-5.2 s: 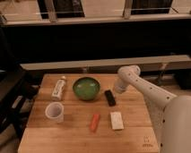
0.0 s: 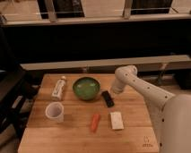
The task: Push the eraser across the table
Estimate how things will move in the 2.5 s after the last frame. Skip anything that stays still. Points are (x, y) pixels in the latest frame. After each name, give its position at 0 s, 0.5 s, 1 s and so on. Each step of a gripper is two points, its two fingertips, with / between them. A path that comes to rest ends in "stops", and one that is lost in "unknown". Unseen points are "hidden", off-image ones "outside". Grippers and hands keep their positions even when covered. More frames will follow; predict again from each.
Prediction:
black eraser: (108, 99) (105, 100) (101, 101) (95, 103) (91, 102) (86, 100)
green bowl: (86, 88) (86, 88) (85, 88) (84, 87) (83, 87) (82, 86)
robot's right gripper: (113, 98)/(111, 95) (110, 99)/(108, 96) (109, 99)/(107, 96) (102, 102)/(101, 100) (99, 104)/(97, 101) (94, 105)/(92, 102)

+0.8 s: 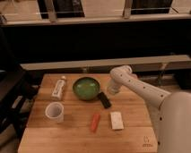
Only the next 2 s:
black eraser: (104, 100) (97, 102) (92, 103) (88, 101) (84, 99)
green bowl: (86, 88) (84, 88) (83, 87) (82, 86) (82, 85)
robot's right gripper: (109, 99)/(108, 96) (105, 101)/(103, 98) (102, 103)/(100, 100) (96, 104)/(94, 102) (92, 105)/(90, 102)

